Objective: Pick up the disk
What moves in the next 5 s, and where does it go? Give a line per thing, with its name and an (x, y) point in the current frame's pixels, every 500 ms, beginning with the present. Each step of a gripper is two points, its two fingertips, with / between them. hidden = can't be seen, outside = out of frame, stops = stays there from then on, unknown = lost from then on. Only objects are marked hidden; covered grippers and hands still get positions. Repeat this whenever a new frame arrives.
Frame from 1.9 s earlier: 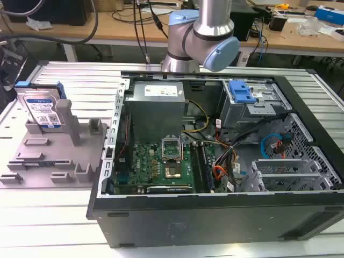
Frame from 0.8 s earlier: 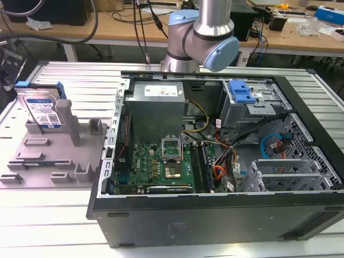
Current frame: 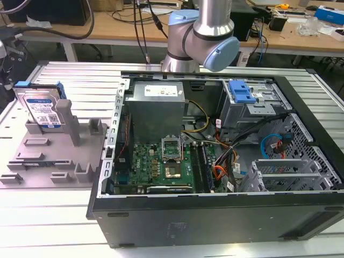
black two-finger gripper: (13, 99)/(1, 98) (14, 98)/(1, 98) (15, 97)/(2, 99) (19, 96)/(4, 98) (21, 95)/(6, 98) (21, 95)/(6, 100) (20, 94)/(6, 101) (19, 94)/(6, 103) (18, 94)/(5, 105) (18, 94)/(5, 108) (17, 94)/(5, 110)

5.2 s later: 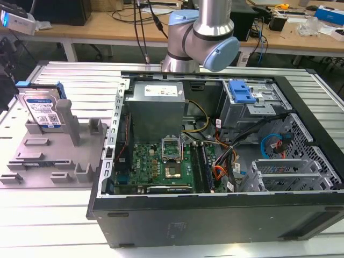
black two-finger gripper: (17, 94)/(5, 110) (17, 91)/(7, 106) (18, 85)/(9, 99) (18, 78)/(11, 92) (19, 73)/(10, 86) (19, 70)/(10, 84) (20, 70)/(10, 84) (22, 71)/(12, 84) (24, 74)/(14, 88) (27, 78)/(17, 91) (29, 81)/(19, 94)

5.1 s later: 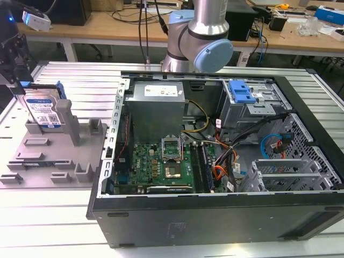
black two-finger gripper: (30, 82)/(20, 95) (31, 83)/(21, 96) (31, 85)/(22, 98) (32, 86)/(23, 99) (32, 87)/(23, 99) (32, 88)/(23, 100) (32, 88)/(24, 101) (32, 89)/(24, 101) (31, 90)/(25, 101) stops

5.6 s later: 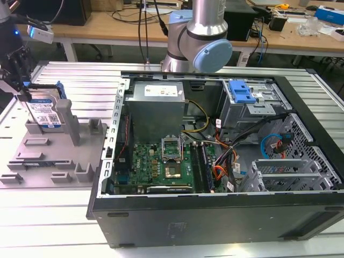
hard disk in blue caddy: (42, 106) (42, 106) (42, 106) (42, 106) (42, 105) (39, 100) (36, 93) (32, 84) (29, 76) (25, 67) (21, 56)
black two-finger gripper: (30, 93)/(26, 101) (30, 93)/(26, 101) (30, 93)/(26, 101) (30, 94)/(26, 102) (28, 91)/(25, 99) (26, 86)/(22, 94) (21, 78)/(18, 86) (16, 69)/(13, 77) (11, 59)/(8, 67) (6, 49)/(3, 57) outside

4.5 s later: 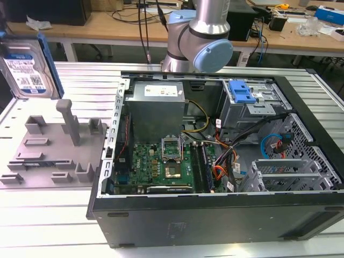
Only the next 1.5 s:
hard disk in blue caddy: (25, 67) (21, 56) (16, 46) (13, 37)

